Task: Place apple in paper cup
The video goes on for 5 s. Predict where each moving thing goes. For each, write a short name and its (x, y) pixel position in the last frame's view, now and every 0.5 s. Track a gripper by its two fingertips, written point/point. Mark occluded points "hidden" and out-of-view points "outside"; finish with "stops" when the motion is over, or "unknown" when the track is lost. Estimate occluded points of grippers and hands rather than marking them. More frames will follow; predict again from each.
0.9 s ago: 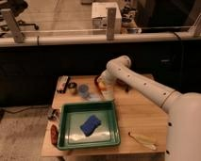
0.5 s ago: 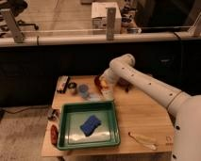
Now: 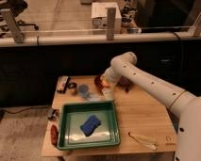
red-yellow apple: (106, 83) (107, 86) (107, 88) (108, 89) (110, 89) (112, 88) (111, 88) (111, 92) stops
robot's right gripper: (107, 83)/(106, 82) (107, 85)/(106, 84) (107, 87)/(106, 86) (108, 90)/(107, 89) (111, 88)/(110, 88) (114, 90)/(110, 86) (119, 93)/(106, 81) (120, 94)/(104, 81) (120, 96)/(105, 82) stops

